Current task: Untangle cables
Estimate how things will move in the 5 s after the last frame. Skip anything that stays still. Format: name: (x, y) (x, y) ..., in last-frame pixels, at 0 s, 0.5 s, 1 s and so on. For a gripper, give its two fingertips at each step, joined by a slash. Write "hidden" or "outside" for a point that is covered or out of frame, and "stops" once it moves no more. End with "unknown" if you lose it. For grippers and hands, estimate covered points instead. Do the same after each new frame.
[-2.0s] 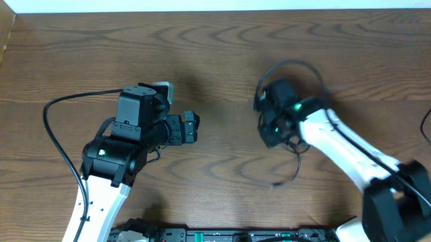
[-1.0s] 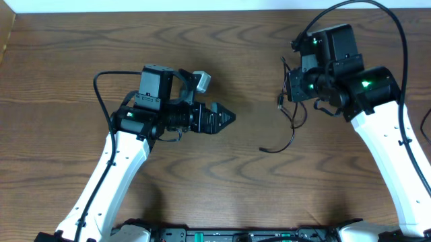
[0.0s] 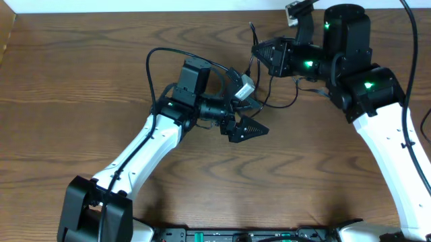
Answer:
black USB cable: (265, 75) (273, 71) (274, 74) (274, 85) (276, 96) (269, 106) (257, 113) (253, 114) stops
robot's left gripper: (261, 106)/(267, 131) (263, 94)/(271, 121) (264, 87)/(278, 113) (264, 88)/(279, 111) (268, 99)/(268, 100) (259, 96)/(260, 97) (262, 98)/(263, 98) (263, 97)/(264, 98) (263, 96)/(264, 97) (266, 96)/(266, 97) (267, 96)/(268, 97)
robot's right gripper: (255, 50)/(255, 50) (272, 50)/(272, 50) (272, 50)/(272, 50) (274, 52)/(274, 52) (275, 51)/(275, 51) (294, 63)/(297, 64) (309, 80)/(323, 84) (277, 71)/(289, 79) (261, 73)/(272, 82) (265, 73)/(272, 79) (266, 74)/(271, 78)

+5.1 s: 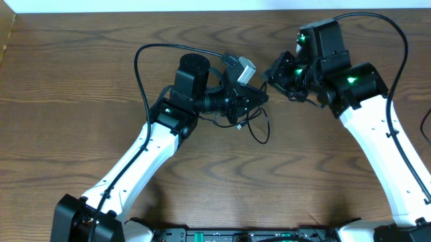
black USB cable: (251, 115) (245, 108) (274, 98) (287, 103) (307, 101) (327, 89) (345, 57) (367, 53) (398, 53) (425, 72) (418, 73)
robot's left gripper: (267, 96)/(268, 97) (268, 96)/(269, 97) (262, 86)/(276, 107) (235, 99)/(254, 113) (215, 89)/(237, 102) (180, 76)/(210, 94) (163, 73)/(196, 86) (144, 80)/(179, 82) (157, 78)/(190, 85) (181, 77)/(210, 95) (202, 78)/(229, 103)
robot's right gripper: (265, 75)/(269, 78) (264, 76)/(264, 76) (279, 72)/(279, 72) (290, 78)/(290, 78) (311, 79)/(311, 79) (341, 68)/(341, 68) (375, 20)/(375, 20) (394, 24)/(394, 24) outside outside outside

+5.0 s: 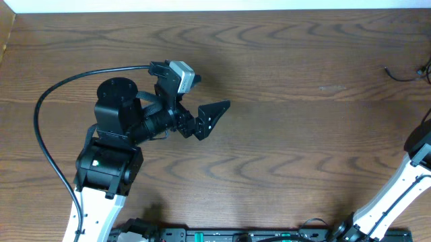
black USB cable: (418, 73) (424, 77) (424, 78) (424, 79) (423, 79) (421, 79) (417, 80) (413, 81) (415, 78) (418, 75) (421, 68)
robot's right gripper: outside outside outside outside outside outside outside (397, 47)/(425, 65) (379, 62)/(405, 80) (386, 62)/(412, 79) (403, 77)/(429, 96)

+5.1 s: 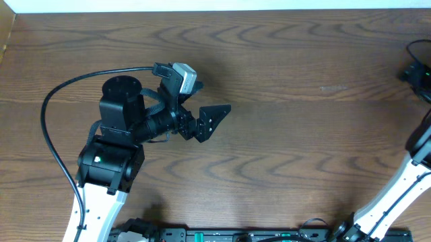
robot's left gripper: (204, 84)/(230, 108) (204, 84)/(230, 107) (202, 83)/(228, 105) (193, 77)/(223, 97) (170, 76)/(206, 94) (149, 92)/(189, 106) (120, 114)/(165, 121) (113, 117)/(158, 121) (125, 133)/(167, 140) (125, 151)/(166, 162) (130, 159)/(170, 171)
robot's right gripper: (410, 80)/outside (419, 55)/outside (406, 66)/(429, 88) outside outside outside (388, 79)/(430, 97) (367, 95)/(413, 109) (366, 125)/(412, 139) (343, 148)/(389, 148) (343, 160)/(390, 160)

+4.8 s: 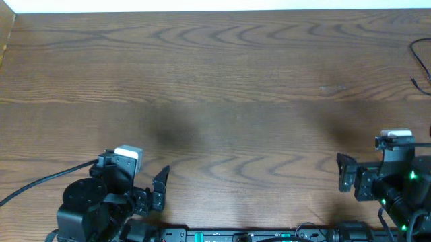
robot's left gripper: (128, 157)/(168, 168) (131, 167)/(170, 180) (129, 173)/(168, 186) (129, 176)/(168, 189) (129, 176)/(168, 189) (129, 176)/(168, 189) (129, 176)/(168, 189) (120, 182)/(161, 189) (124, 174)/(163, 181) (133, 145)/(170, 152) (139, 137)/(173, 143)
robot's right gripper: (340, 155)/(385, 154) (345, 165)/(392, 165) (345, 167)/(391, 168) (344, 172)/(390, 173) (345, 168)/(390, 171) (343, 175)/(389, 178) stops

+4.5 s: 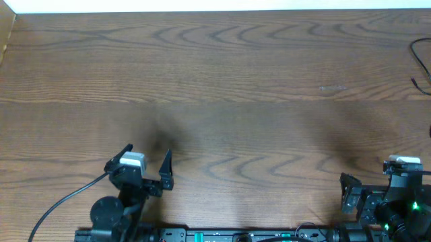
robot's left gripper: (133, 145)/(170, 152) (139, 137)/(173, 143) (134, 135)/(169, 139) (130, 136)/(166, 139) stops
robot's right gripper: (343, 175)/(388, 178) (343, 175)/(388, 178) (343, 175)/(388, 178) (343, 175)/(388, 178) (343, 175)/(388, 178) (343, 175)/(388, 178) (347, 168)/(394, 172) (339, 151)/(381, 154) (332, 143)/(371, 146) (331, 137)/(369, 139) (327, 133)/(363, 137)

